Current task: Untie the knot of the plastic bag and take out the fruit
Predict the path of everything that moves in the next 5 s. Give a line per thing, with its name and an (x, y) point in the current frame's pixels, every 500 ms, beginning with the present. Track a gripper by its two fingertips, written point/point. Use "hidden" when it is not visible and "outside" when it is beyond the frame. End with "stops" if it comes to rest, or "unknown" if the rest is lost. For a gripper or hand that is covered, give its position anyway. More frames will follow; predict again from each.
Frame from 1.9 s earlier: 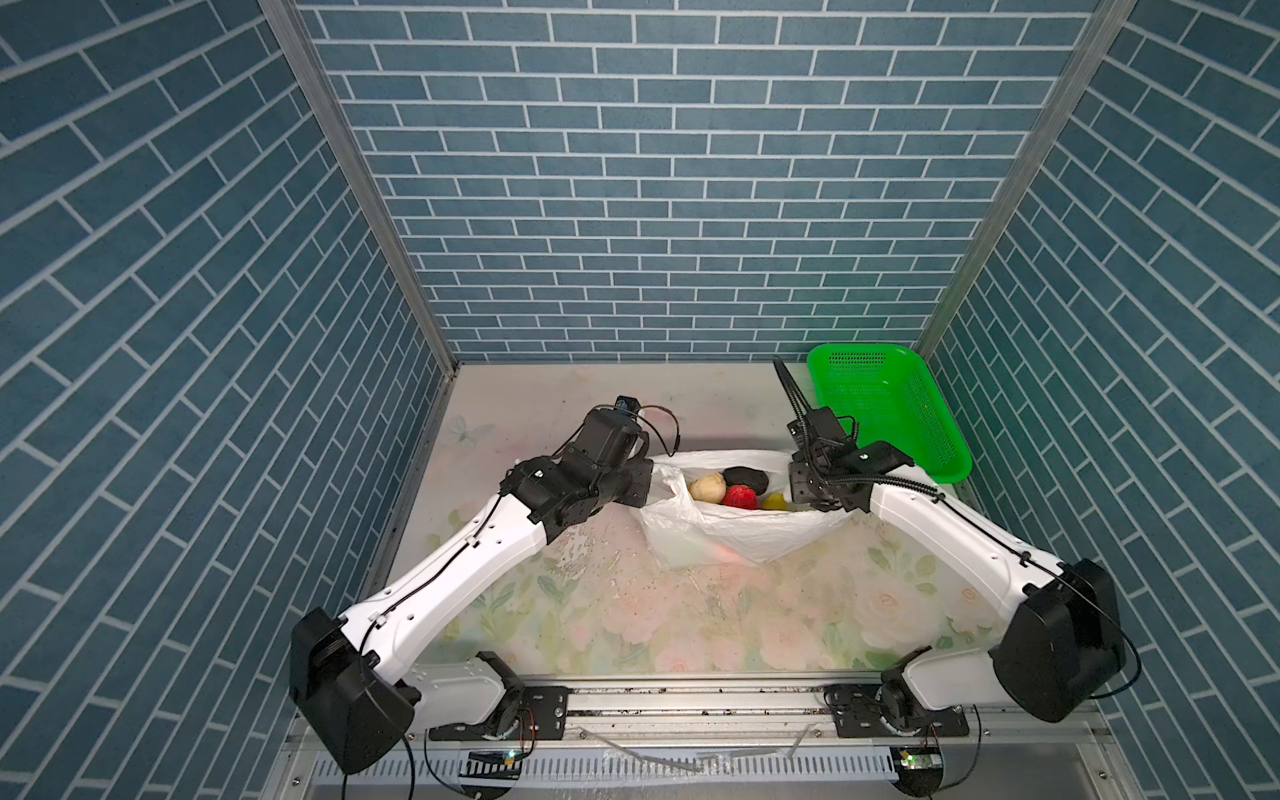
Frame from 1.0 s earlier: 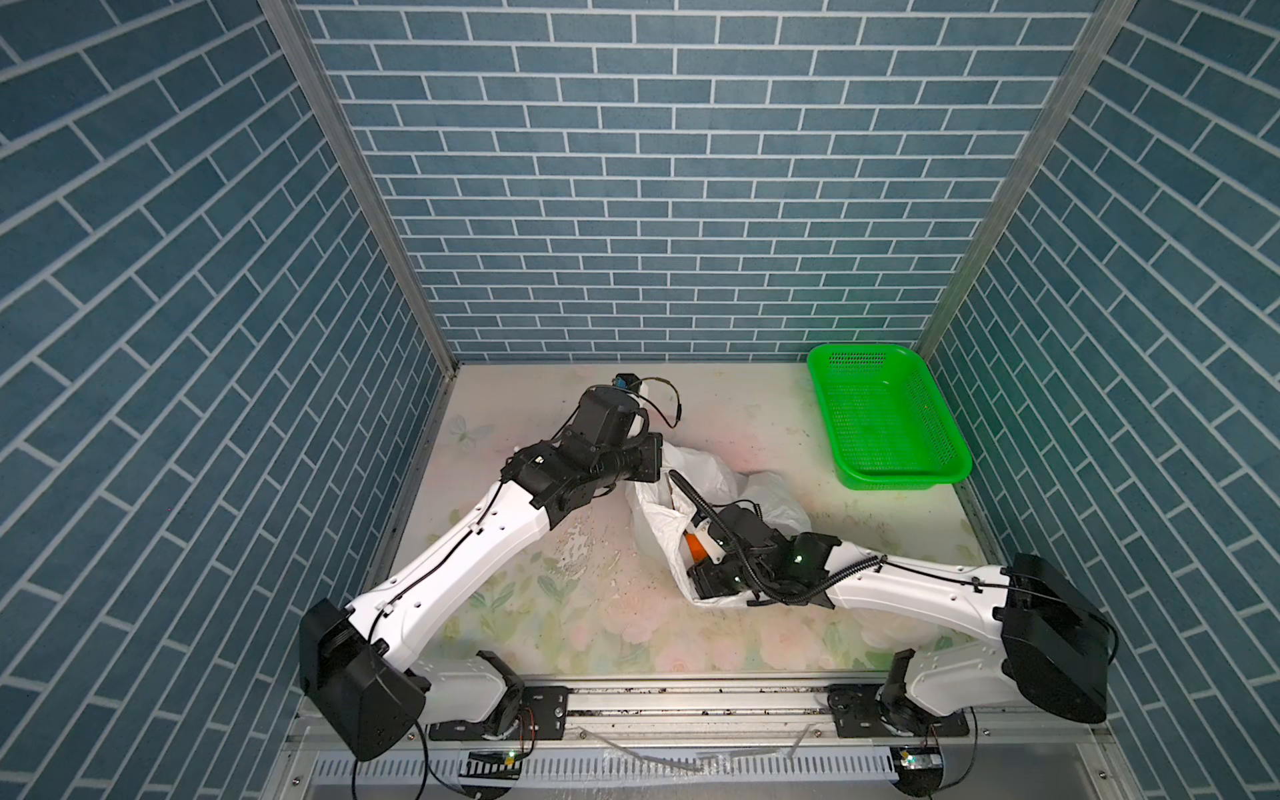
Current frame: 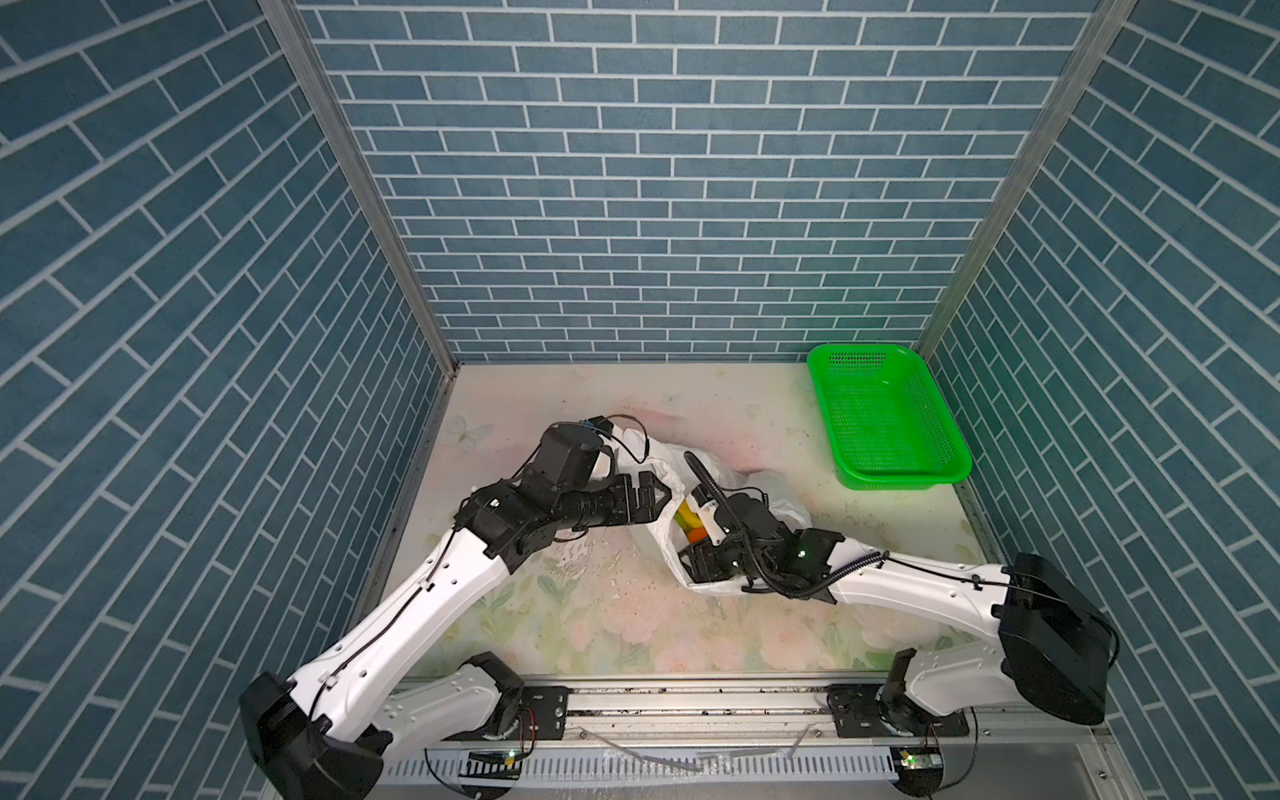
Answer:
white plastic bag: (712, 512) (717, 518) (710, 522) (723, 508) (730, 498) (723, 506) (726, 515) (725, 527) (729, 508) (743, 494) (748, 494)
large orange: (696, 538) (698, 543) (704, 554) hidden (712, 538) (713, 541) (704, 550) (705, 549) (710, 539) (728, 521) (730, 528)
round green fruit: hidden hidden (670, 520) (680, 524) (683, 520) (680, 519) (675, 523) (676, 535) (687, 541) (707, 520) (704, 522)
yellow banana: (688, 520) (690, 519) (684, 512) (693, 513) (697, 514) (698, 515) (693, 519) (703, 523) (705, 520) (717, 501) (714, 498)
robot's left gripper: (622, 501)/(670, 495) (656, 508)/(667, 507) (645, 529)/(646, 529) (641, 551)/(642, 551) (654, 533)/(655, 533) (662, 532)/(663, 532) (658, 547)/(659, 548) (654, 558)/(655, 558) (656, 564)/(657, 564) (674, 532)/(675, 533) (680, 545)/(680, 545)
robot's right gripper: (676, 559)/(700, 546) (679, 556)/(703, 544) (676, 526)/(703, 517) (728, 429)/(762, 427) (713, 464)/(747, 457) (730, 555)/(764, 543) (727, 578)/(762, 567) (679, 516)/(712, 511) (754, 466)/(789, 462) (763, 446)/(797, 439) (753, 508)/(790, 501)

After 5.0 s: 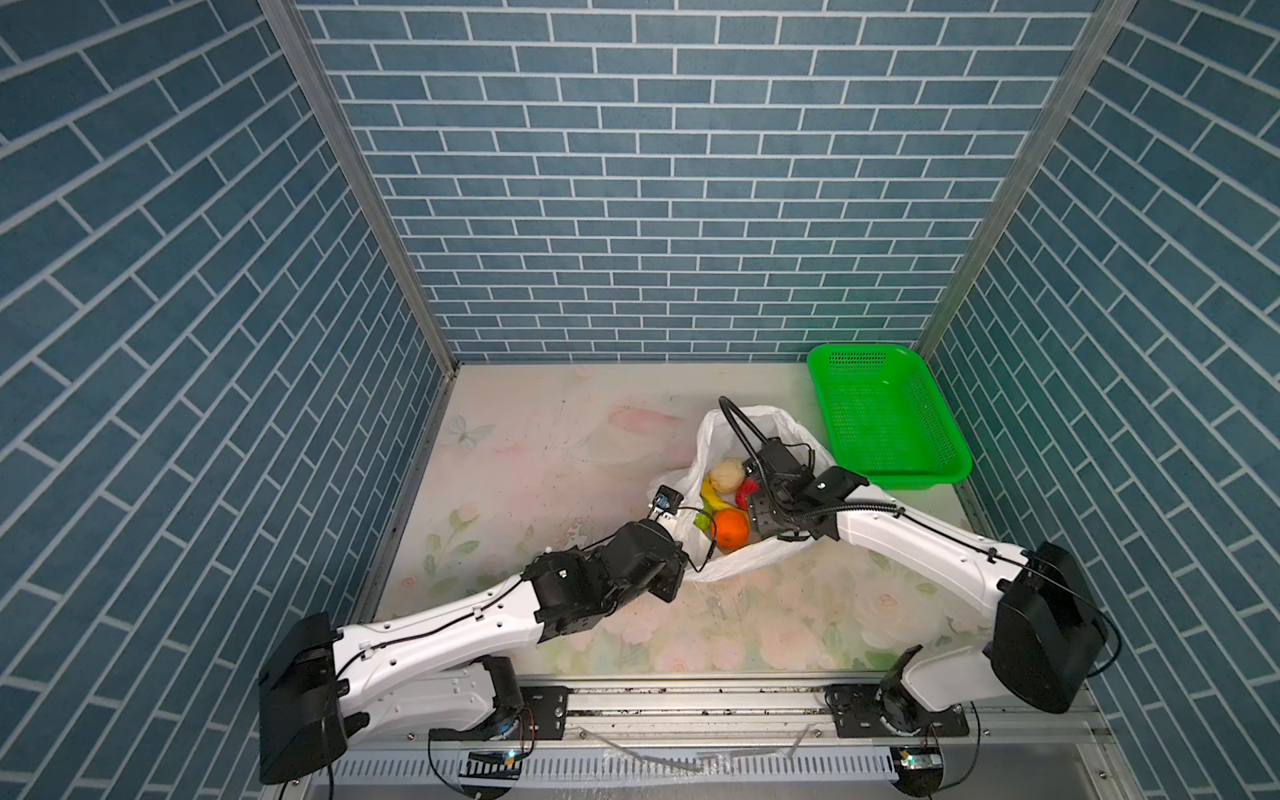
white plastic bag: (748, 494) (744, 518) (738, 520) (737, 520) (729, 520) (720, 514) stops
large orange: (730, 528) (726, 534) (722, 534) (721, 538) (717, 540) (710, 544) (714, 538) (746, 511) (781, 484) (861, 459) (872, 434)
robot's left gripper: (680, 546)/(681, 547) (675, 551)/(676, 551) (660, 570)/(661, 571) (664, 561)/(665, 562) (659, 578)/(659, 579) (655, 569)/(656, 570) (658, 565)/(659, 566) stops
robot's right gripper: (755, 512)/(792, 505) (762, 565)/(801, 557) (716, 546)/(757, 539) (703, 521)/(745, 528) (699, 512)/(737, 523) (701, 521)/(723, 527) (700, 511)/(724, 515) (702, 484)/(726, 489) (780, 451)/(803, 461) (870, 429)/(891, 446) (871, 413)/(891, 427)

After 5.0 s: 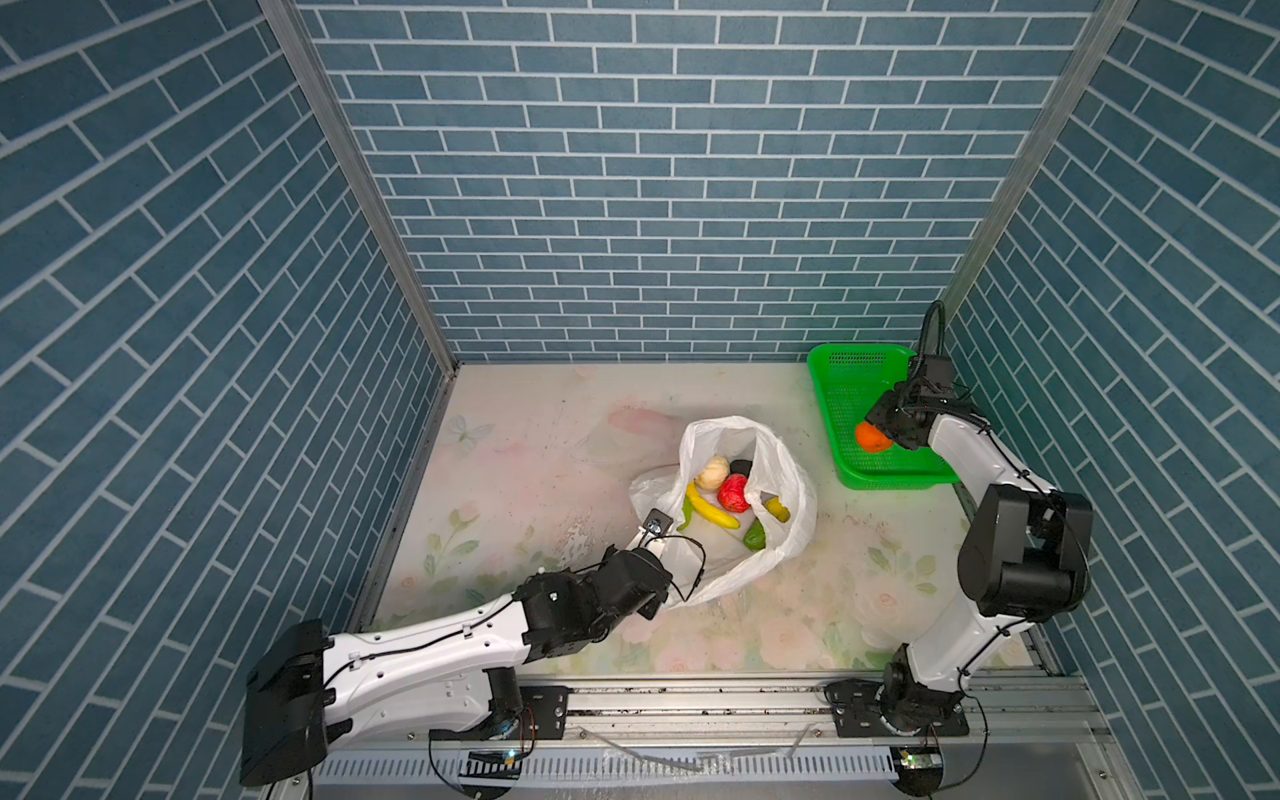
large orange: (872, 434) (864, 466) (864, 466) hidden (864, 466) (864, 466) (864, 466) (864, 466) (864, 466) hidden (864, 466)
round green fruit: (686, 512) (686, 512) (686, 512) (686, 512) (686, 512) hidden hidden hidden (710, 520) (788, 473) (863, 448)
robot's right gripper: (871, 413)/(891, 427) (863, 409)/(898, 431) (836, 400)/(884, 420) (730, 469)/(777, 468) (688, 517)/(728, 513) (665, 507)/(702, 512) (657, 507)/(692, 515) (663, 503)/(693, 510) (689, 515)/(721, 520) (774, 472)/(807, 484) (859, 438)/(889, 458)

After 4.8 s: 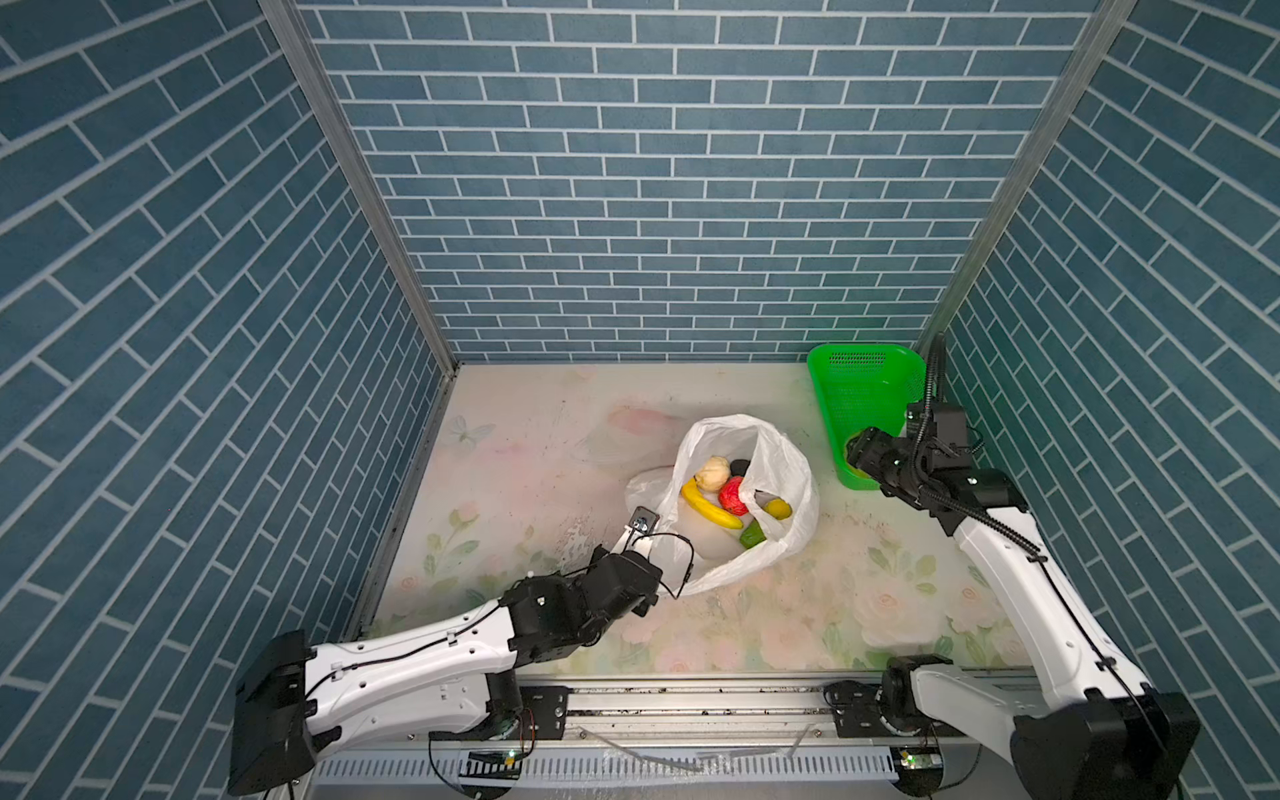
round green fruit: (858, 450) (874, 443) (887, 413) (888, 381) stops
robot's right gripper: (849, 444)/(881, 465) (876, 427)/(905, 447) (873, 420)/(910, 442) (828, 419)/(867, 435) (730, 483)/(771, 484) (687, 500)/(722, 500) (666, 519)/(698, 520) (653, 486)/(682, 498) (652, 468)/(679, 485) (657, 467)/(674, 480) (664, 468)/(681, 482)

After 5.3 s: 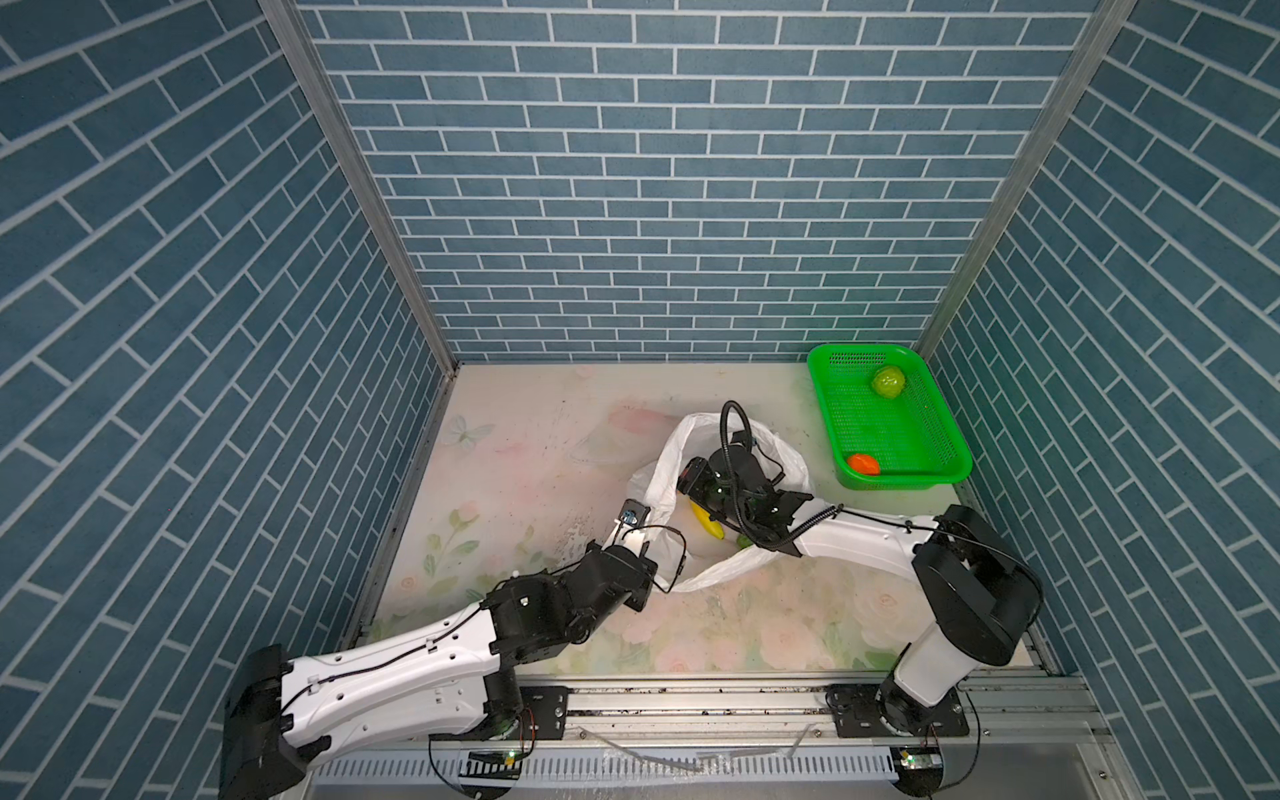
small orange: hidden (714, 500) (812, 466) (870, 444) (872, 443) (872, 448) hidden hidden (872, 450) stops
robot's right gripper: (673, 469)/(691, 483) (705, 491)/(728, 503) (808, 454)/(831, 471) (864, 432)/(884, 451) (871, 413)/(895, 433) (854, 415)/(884, 437) (763, 435)/(800, 445) (695, 503)/(732, 501) (684, 533)/(718, 529) (677, 508)/(710, 507) (681, 504)/(708, 504)

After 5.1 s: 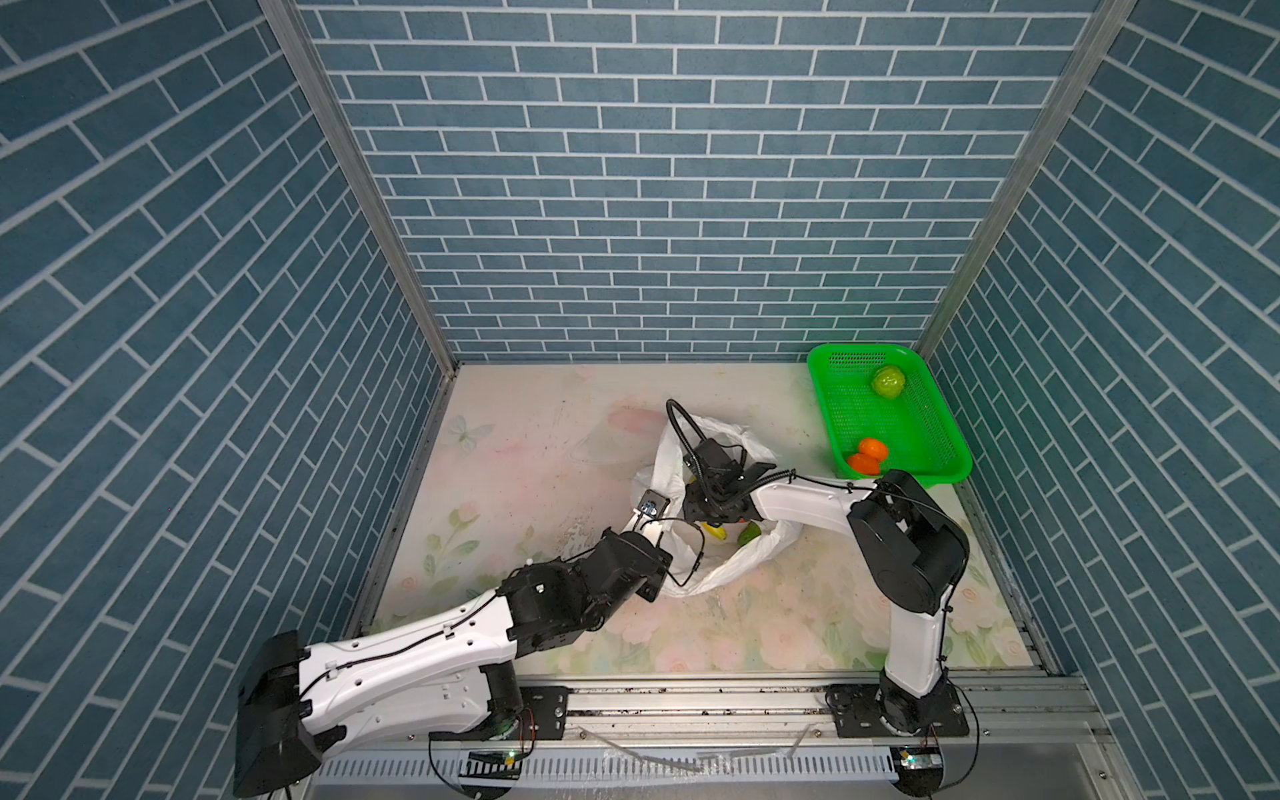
yellow banana: (702, 508) (700, 508) (695, 508) (705, 507) (736, 492) (812, 458) (877, 424) (866, 422) (852, 430) hidden hidden
robot's right gripper: (683, 507)/(706, 506) (688, 508)/(699, 508) (676, 507)/(686, 506) (693, 505)/(703, 504) (712, 505)/(722, 504) (804, 446)/(815, 449) (872, 422)/(881, 429) (864, 406)/(872, 412) (855, 406)/(877, 422) (843, 394)/(869, 410) (753, 427)/(784, 434)

